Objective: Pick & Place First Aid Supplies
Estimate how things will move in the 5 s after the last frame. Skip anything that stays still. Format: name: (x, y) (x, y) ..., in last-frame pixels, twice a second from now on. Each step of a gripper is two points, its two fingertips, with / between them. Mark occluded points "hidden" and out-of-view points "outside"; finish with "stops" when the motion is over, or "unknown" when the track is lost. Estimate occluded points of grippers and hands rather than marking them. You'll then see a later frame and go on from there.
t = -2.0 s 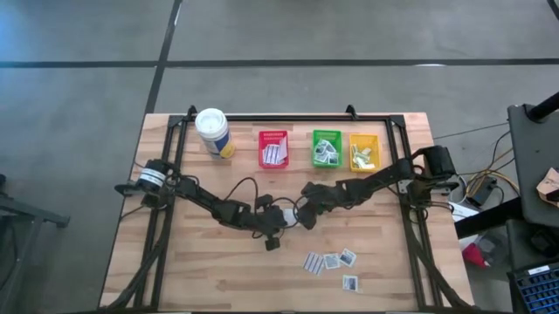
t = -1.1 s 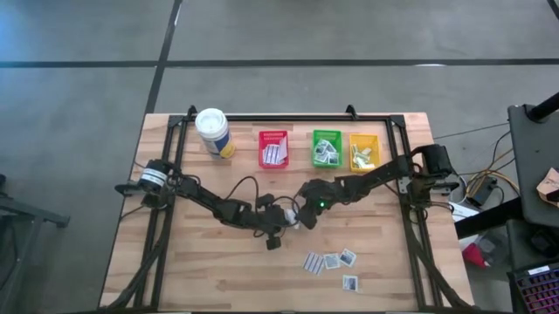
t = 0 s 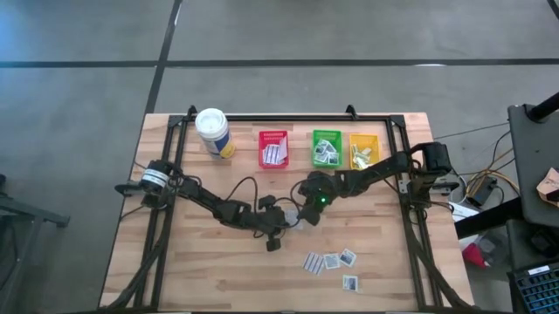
white bandage strip: (294, 220) (294, 220) (299, 220) (308, 217) (307, 213) (301, 207) (297, 202) (297, 200) (288, 179) (275, 151) (274, 150)
robot's left gripper: (287, 224)/(288, 226) (288, 221)/(288, 223) (281, 209)/(282, 211) (282, 203)/(282, 205) (286, 198)/(287, 207) (290, 198)/(290, 207) (292, 198)/(292, 202) (292, 200)/(292, 200) (288, 174)/(288, 174) (271, 148)/(271, 148) (271, 149)/(271, 149)
robot's right gripper: (297, 219)/(298, 219) (300, 219)/(300, 219) (302, 220)/(302, 220) (312, 214)/(312, 214) (307, 212)/(307, 212) (302, 206)/(302, 206) (301, 202)/(301, 202) (301, 203)/(301, 201) (310, 201)/(311, 195) (314, 202)/(316, 196) (314, 202)/(315, 198)

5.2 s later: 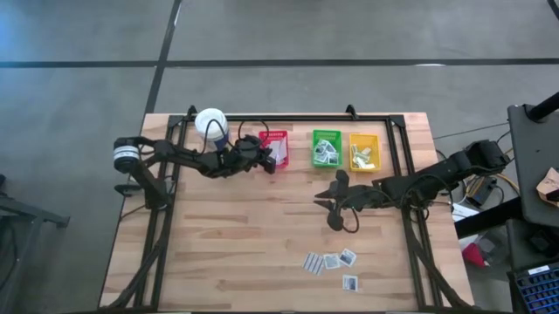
square wipe packet: (348, 257) (348, 257) (347, 257) (347, 257) (346, 257) (331, 235) (322, 220) (316, 215) stops
square wipe packet: (332, 261) (332, 261) (332, 261) (332, 261) (332, 261) (325, 242) (320, 229) (316, 227) (314, 229) stops
robot's left gripper: (271, 148)/(271, 148) (268, 144)/(271, 146) (287, 160)/(289, 163) (291, 212)/(291, 218) (289, 221)/(289, 227) (289, 219)/(290, 224) (298, 214)/(299, 219) (306, 212)/(307, 217) stops
robot's right gripper: (314, 202)/(315, 198) (317, 219)/(317, 215) (335, 251)/(334, 248) (345, 260)/(344, 258) (346, 263)/(346, 262) (330, 236)/(330, 236) (320, 219)/(320, 219) (319, 214)/(319, 214) (306, 214)/(306, 214) (308, 211)/(308, 211) (315, 209)/(315, 209)

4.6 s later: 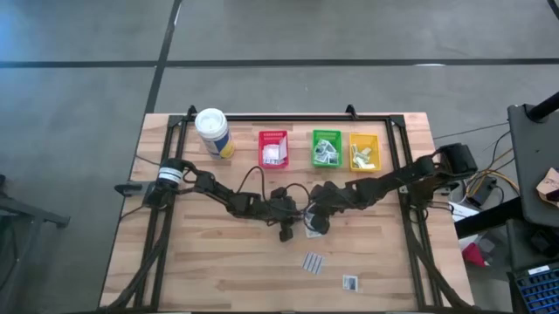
robot's right gripper: (308, 212)/(308, 212) (315, 209)/(315, 209) (315, 205)/(315, 205) (312, 205)/(312, 205) (318, 200)/(319, 197) (322, 210)/(324, 206) (316, 209)/(318, 206) (314, 214)/(316, 212) (311, 217)/(312, 215) (308, 217)/(309, 216) (313, 218)/(313, 218)

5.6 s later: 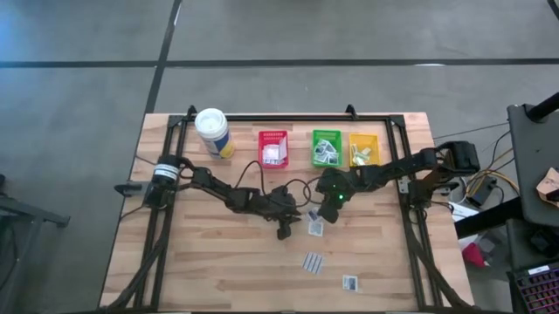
square wipe packet: (315, 215) (315, 175) (325, 147) (324, 151) stops
square wipe packet: (315, 229) (315, 229) (315, 229) (315, 229) (315, 229) (315, 229) (315, 229) (315, 229) (314, 221) (312, 213) (311, 211)
robot's left gripper: (300, 214)/(301, 219) (301, 214)/(302, 219) (307, 219)/(308, 224) (311, 220)/(311, 225) (311, 221)/(311, 226) (311, 227)/(310, 232) (312, 223)/(312, 229) (313, 224)/(313, 229) (309, 211)/(310, 215) (308, 205)/(310, 210) (307, 210)/(309, 215)
robot's right gripper: (318, 216)/(318, 216) (318, 182)/(318, 182) (327, 152)/(327, 152) (327, 155)/(328, 155) (325, 151)/(328, 149) (332, 173)/(334, 170) (332, 205)/(333, 202) (328, 221)/(329, 217) (324, 226)/(325, 223) (319, 217)/(322, 213) (317, 209)/(319, 206)

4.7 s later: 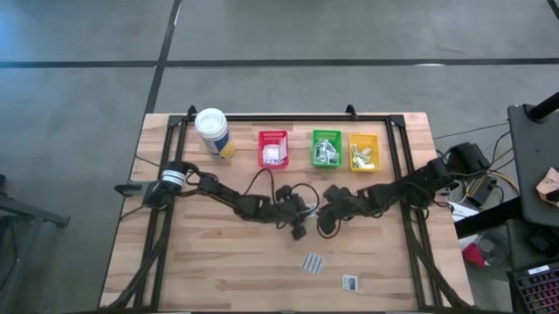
square wipe packet: (311, 210) (310, 212) (310, 214) (309, 215) (308, 215) (308, 216) (308, 216) (308, 216) (309, 216) (313, 203) (321, 180)
robot's left gripper: (309, 207)/(311, 211) (305, 206)/(307, 211) (308, 210)/(310, 214) (308, 213)/(310, 218) (306, 215)/(308, 220) (306, 215)/(308, 220) (306, 215)/(308, 220) (306, 215)/(308, 220) (306, 216)/(308, 221) (306, 215)/(307, 220) (308, 222)/(309, 228)
robot's right gripper: (317, 214)/(319, 211) (316, 207)/(319, 204) (316, 205)/(319, 202) (317, 206)/(320, 202) (316, 205)/(319, 202) (312, 210)/(315, 207) (314, 217)/(316, 214) (307, 219)/(309, 217) (313, 216)/(314, 215) (315, 215)/(315, 215) (321, 183)/(321, 183)

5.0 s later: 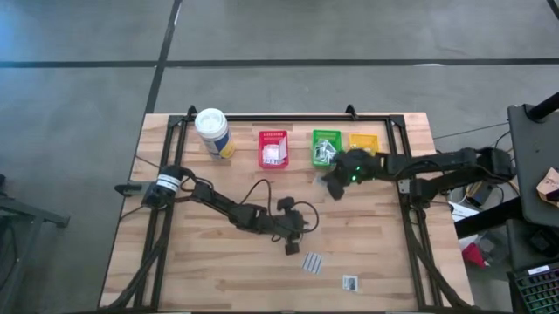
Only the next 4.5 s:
square wipe packet: (321, 180) (325, 152) stops
striped bandage strip: (313, 263) (313, 263) (312, 263) (313, 256) (314, 235) (312, 220) stops
robot's left gripper: (308, 222)/(309, 228) (312, 239)/(312, 245) (313, 254)/(312, 259) (311, 253)/(311, 258) (310, 225)/(311, 230) (307, 210)/(310, 215) (309, 210)/(311, 215) (304, 217)/(306, 223) stops
robot's right gripper: (321, 183)/(321, 183) (331, 152)/(331, 152) (329, 150)/(330, 150) (324, 151)/(328, 148) (327, 184)/(328, 181) (332, 206)/(333, 203) (328, 205)/(330, 202) (321, 210)/(323, 205) (315, 212)/(318, 207) (316, 218)/(319, 214)

